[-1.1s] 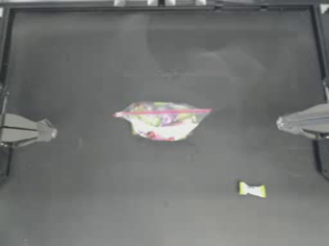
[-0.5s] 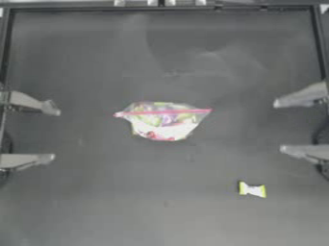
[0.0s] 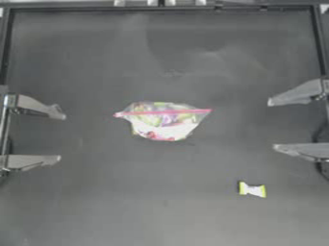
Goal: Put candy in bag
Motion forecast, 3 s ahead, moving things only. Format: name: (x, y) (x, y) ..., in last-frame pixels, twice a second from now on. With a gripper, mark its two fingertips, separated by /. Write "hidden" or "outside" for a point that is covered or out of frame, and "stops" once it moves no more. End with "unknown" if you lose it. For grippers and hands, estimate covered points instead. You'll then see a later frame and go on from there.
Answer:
left gripper: (65, 118)/(60, 158) (66, 118)/(61, 157) (67, 117)/(62, 155) (67, 116)/(64, 154) (67, 116)/(64, 153) stops
right gripper: (268, 103)/(274, 147) (252, 91)/(255, 134) (224, 78)/(224, 119) (198, 74)/(197, 114) (171, 75)/(170, 114) (145, 78)/(147, 115) (128, 84)/(133, 120)

